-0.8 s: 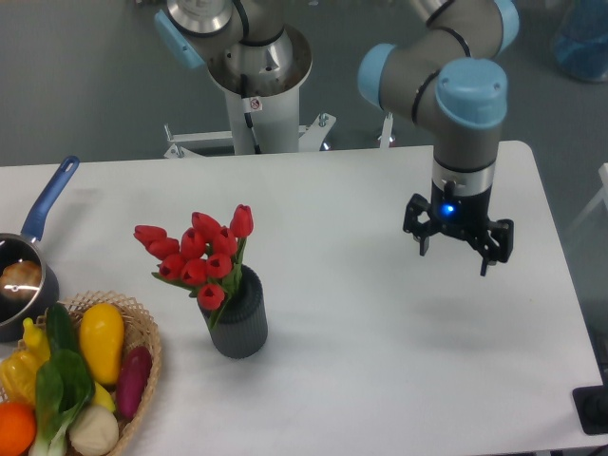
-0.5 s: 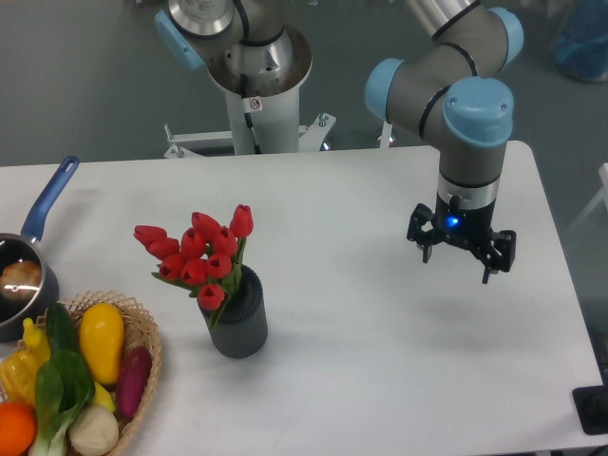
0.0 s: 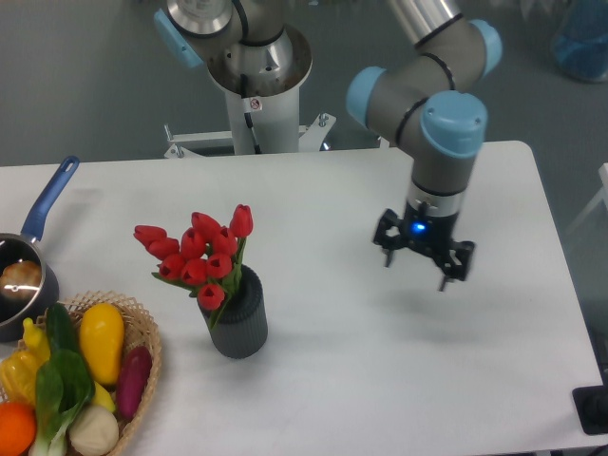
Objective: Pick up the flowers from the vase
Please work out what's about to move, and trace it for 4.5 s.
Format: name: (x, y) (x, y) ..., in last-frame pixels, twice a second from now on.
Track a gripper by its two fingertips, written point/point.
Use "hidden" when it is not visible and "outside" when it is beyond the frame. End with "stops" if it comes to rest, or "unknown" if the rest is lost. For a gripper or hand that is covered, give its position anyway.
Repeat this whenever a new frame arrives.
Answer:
red tulip bouquet: (205, 260) (205, 260) (205, 260) (205, 262) (206, 262) (203, 237) (194, 197) (246, 179) (366, 195) (480, 241)
gripper: (446, 290)/(396, 268) (361, 291)/(316, 261) (298, 288)/(256, 253) (249, 288)/(212, 245) (233, 271)/(233, 271) (235, 250)/(235, 250) (218, 210)/(218, 210) (241, 166)/(241, 166) (366, 184)/(366, 184) (495, 224)/(495, 224)

